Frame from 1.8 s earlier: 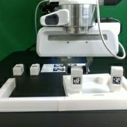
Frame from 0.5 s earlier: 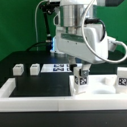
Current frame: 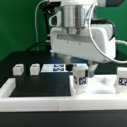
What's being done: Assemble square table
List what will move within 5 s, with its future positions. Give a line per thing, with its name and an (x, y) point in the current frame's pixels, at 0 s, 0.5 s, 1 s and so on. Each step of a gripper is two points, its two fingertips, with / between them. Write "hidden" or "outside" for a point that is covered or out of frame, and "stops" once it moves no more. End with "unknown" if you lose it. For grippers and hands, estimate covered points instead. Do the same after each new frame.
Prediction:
gripper: (70, 71)/(87, 76) (67, 72)/(90, 74) (67, 72)/(92, 72) (72, 72)/(88, 72) (74, 72)/(86, 72) (74, 72)/(85, 73) (76, 71)/(83, 74) (78, 71)/(81, 74) (75, 70)/(89, 76) (72, 70)/(95, 73) (70, 71)/(95, 72)

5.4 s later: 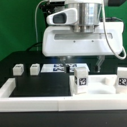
gripper: (69, 72)/(93, 71) (76, 72)/(86, 72) (76, 72)/(86, 73) (77, 71)/(85, 74) (79, 71)/(83, 74) (77, 70)/(86, 76) (74, 71)/(93, 76) (73, 72)/(98, 73) (71, 73)/(95, 72) (73, 73)/(88, 73) (75, 73)/(86, 73)

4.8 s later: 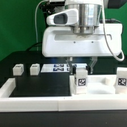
gripper: (75, 73)/(86, 73) (75, 73)/(86, 73) (75, 72)/(85, 74) (78, 72)/(83, 75) (79, 72)/(82, 75) (75, 71)/(89, 77) (71, 72)/(93, 76) (69, 73)/(93, 75) (71, 73)/(92, 74) (76, 74)/(87, 74) (75, 73)/(86, 75)

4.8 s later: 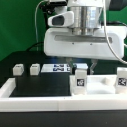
gripper: (76, 73)/(87, 74) (76, 73)/(85, 75) (77, 73)/(83, 75) (80, 73)/(81, 76) (81, 72)/(82, 77) (82, 70)/(89, 75) (86, 63)/(94, 67) (86, 61)/(92, 66) (94, 64)/(98, 69) (94, 65)/(99, 70) (95, 73)/(99, 79)

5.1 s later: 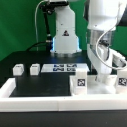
white table leg with tags: (81, 82) (81, 82) (81, 82) (81, 82) (78, 82) (82, 81) (92, 80) (103, 77) (109, 72) (106, 67) (100, 64)
white table leg with tags: (122, 81) (122, 81) (122, 81) (122, 81) (115, 78) (114, 75) (110, 71) (107, 67) (98, 64) (87, 62) (79, 61)
white square tabletop: (102, 89) (102, 89) (101, 88) (100, 88) (91, 86) (88, 86) (85, 84) (86, 82) (89, 80) (84, 78) (78, 77)
gripper: (94, 74)/(99, 81) (94, 75)/(98, 81) (95, 77)/(96, 78) (95, 77)/(95, 78) (83, 75)/(84, 75) (78, 75)/(79, 75) (68, 75)/(70, 75) (65, 75)/(67, 76) (63, 76)/(65, 76) (61, 77)/(63, 77) (62, 77)/(64, 77)

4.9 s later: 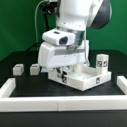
white table leg with tags: (102, 64) (91, 63) hidden hidden hidden hidden hidden hidden hidden hidden (110, 69)
white table leg with tags: (79, 61) hidden (59, 64) (60, 65) (64, 67) (71, 68) (76, 70) stops
white square tabletop: (80, 77) (71, 76) (73, 78) (79, 80) (84, 83) (93, 85) (100, 87) stops
gripper: (61, 77)/(62, 77) (63, 79)/(63, 78) (65, 80)/(65, 79) (78, 86)/(78, 85) (77, 87)/(76, 86) (88, 92)/(88, 91) (97, 95)/(97, 94) (95, 95)/(95, 94) (93, 97)/(91, 86) (92, 93)/(90, 82) (85, 63)/(88, 58)

